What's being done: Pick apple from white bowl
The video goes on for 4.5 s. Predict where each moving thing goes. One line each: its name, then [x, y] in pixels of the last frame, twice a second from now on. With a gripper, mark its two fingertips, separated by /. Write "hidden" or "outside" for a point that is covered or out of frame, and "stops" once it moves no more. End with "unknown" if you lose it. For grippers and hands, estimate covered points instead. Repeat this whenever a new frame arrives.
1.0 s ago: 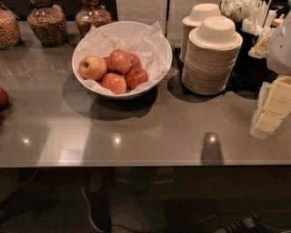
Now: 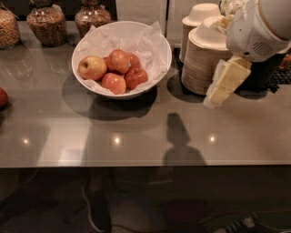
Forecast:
red apple: [119, 61] [119, 61] [119, 61] [119, 61] [119, 61] [119, 61] [119, 61] [118, 61] [124, 54] [141, 45]
robot gripper: [209, 105]/[211, 26] [171, 80]/[173, 8] [141, 65]/[141, 0] [128, 65]/[122, 7] [118, 64]/[111, 24] [118, 71]/[111, 30] [119, 74]/[112, 39] [119, 75]/[113, 47] [124, 68]/[118, 43] [141, 60]/[135, 34]

